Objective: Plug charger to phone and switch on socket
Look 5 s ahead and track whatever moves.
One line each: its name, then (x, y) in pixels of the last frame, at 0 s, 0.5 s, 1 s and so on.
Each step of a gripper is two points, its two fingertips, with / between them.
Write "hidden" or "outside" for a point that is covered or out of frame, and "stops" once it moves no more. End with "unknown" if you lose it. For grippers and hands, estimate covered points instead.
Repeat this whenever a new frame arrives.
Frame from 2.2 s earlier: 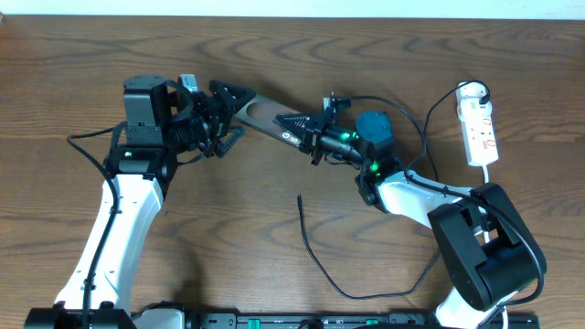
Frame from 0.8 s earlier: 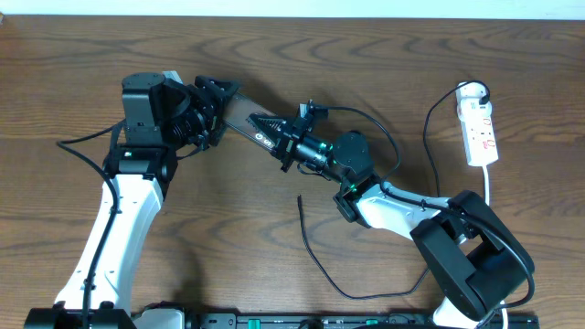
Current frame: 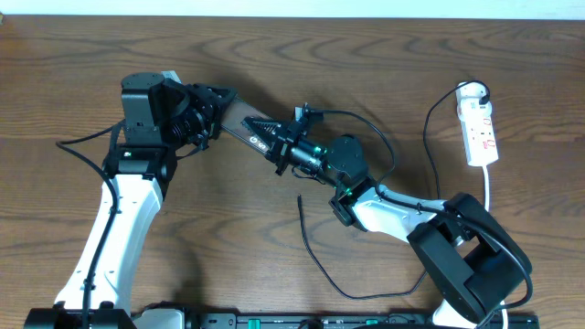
Galaxy smartphone: (241, 122) (239, 122) (239, 121) (238, 121) (238, 121) (230, 120) (203, 124) (189, 130) (183, 133) stops
robot's left gripper: (231, 105)/(235, 91) (230, 103)/(233, 92) (230, 101)/(232, 94) (231, 99)/(231, 98) (231, 99)/(231, 98) (227, 102)/(228, 100) (182, 100)/(182, 98) (183, 104)/(183, 103) (177, 104)/(177, 103) stops
robot's right gripper: (245, 123)/(245, 123) (244, 124)/(244, 124) (243, 123)/(243, 124) (244, 123)/(244, 123) (244, 122)/(243, 123) (244, 109)/(235, 144) (244, 112)/(239, 146) (246, 125)/(254, 156) (248, 140)/(277, 166) (280, 176)/(318, 194) (272, 192)/(315, 195)

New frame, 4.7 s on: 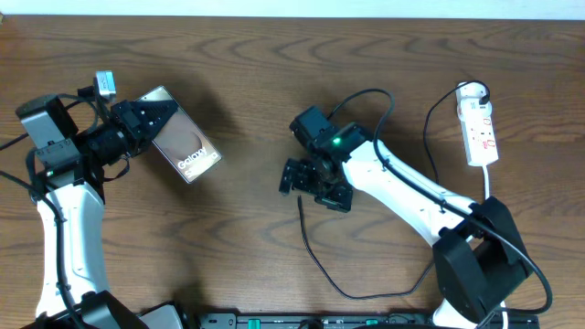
black charger cable: (431, 263) (431, 263) (431, 263) (431, 263) (431, 263) (431, 263) (431, 263) (416, 260) (401, 257) (390, 255) (395, 259)
robot's right gripper: (286, 192)/(327, 206) (278, 200)/(321, 203) (283, 210)/(326, 209) (281, 211)/(322, 209) (290, 210)/(310, 210) (298, 211)/(304, 211) (301, 211)/(301, 211) (268, 209)/(268, 209) (250, 207)/(250, 207) (240, 200)/(240, 200) (241, 207)/(241, 206)

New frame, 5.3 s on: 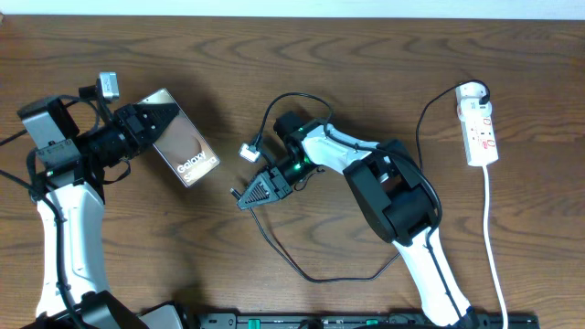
Galaxy smartphone: (179, 138) (179, 138) (179, 138) (179, 138) (179, 138) (179, 138) (179, 138) (176, 133) (173, 127) (173, 122) (173, 119)
black charger cable: (394, 259) (394, 259) (403, 260) (412, 262) (420, 263) (418, 265) (402, 259) (385, 251) (374, 247) (369, 245) (366, 243)
robot's left gripper: (175, 108)/(176, 108) (175, 108)/(176, 108) (175, 108)/(176, 108) (175, 108)/(176, 108) (176, 108)/(176, 108) (176, 109)/(176, 108) (176, 109)/(176, 108) (175, 107)/(176, 107) (171, 93)/(171, 93) stops
robot's right gripper: (240, 205)/(240, 205) (243, 206)/(244, 206) (280, 202)/(280, 202) (301, 189)/(317, 186) (301, 189)/(310, 188) (300, 192)/(300, 192) (259, 195)/(259, 195) (235, 190)/(235, 190) (224, 189)/(224, 189) (222, 186)/(222, 186) (219, 183)/(219, 183)

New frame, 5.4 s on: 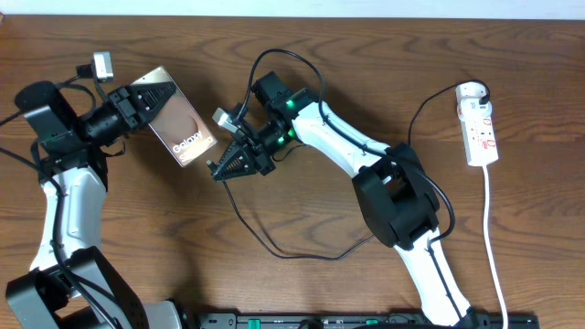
black charger cable: (364, 242) (360, 240) (356, 238) stops
robot's right gripper: (215, 177)/(215, 177) (209, 168)/(209, 168) (206, 172)/(206, 172) (206, 173)/(206, 173) (206, 172)/(206, 172) (208, 171)/(208, 171) (208, 171)/(208, 171) (209, 169)/(209, 169) (205, 163)/(205, 163) (202, 158)/(202, 158) (205, 163)/(197, 150)

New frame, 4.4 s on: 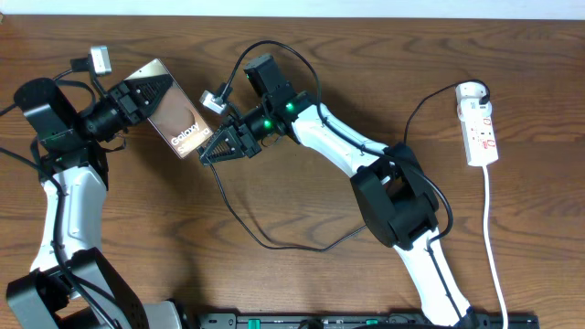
Galaxy smartphone: (169, 109) (177, 114) (177, 118) (179, 130) (195, 159) (210, 189) (212, 196) (212, 199) (218, 200) (228, 195) (229, 195)
black charger cable: (353, 234) (353, 236) (355, 237) (359, 238) (375, 250) (391, 262) (394, 264) (394, 265) (398, 266) (404, 263) (405, 263)
robot's left gripper: (171, 81)/(172, 81) (182, 86)/(182, 85) (177, 92)/(177, 91) (179, 95)/(179, 95) (197, 159)/(197, 158) (205, 177)/(206, 176) (205, 178)/(208, 175) (202, 185)/(215, 172) (204, 190)/(216, 176) (204, 192)/(216, 177) (173, 175)/(202, 153)
robot's right gripper: (202, 158)/(202, 158) (205, 163)/(197, 150) (230, 131)/(225, 124) (289, 100)/(321, 99) (351, 120)/(401, 110) (348, 123)/(398, 111) (347, 124)/(397, 112) stops

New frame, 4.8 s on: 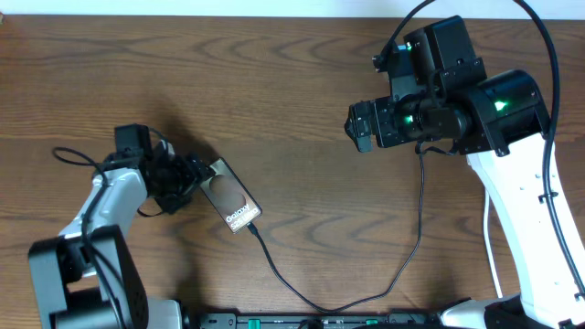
robot's left gripper: (194, 194)/(215, 171) (174, 147)/(214, 138) (196, 141)/(240, 143) stops
robot's right gripper: (348, 128)/(399, 117) (350, 131)/(400, 120) (353, 127)/(405, 117) (465, 104)/(504, 118) (473, 119)/(506, 130) (478, 105)/(512, 113) (463, 112)/(494, 120) (457, 111)/(487, 119) (457, 111)/(486, 120) (456, 113)/(485, 120) (493, 119)/(526, 138)

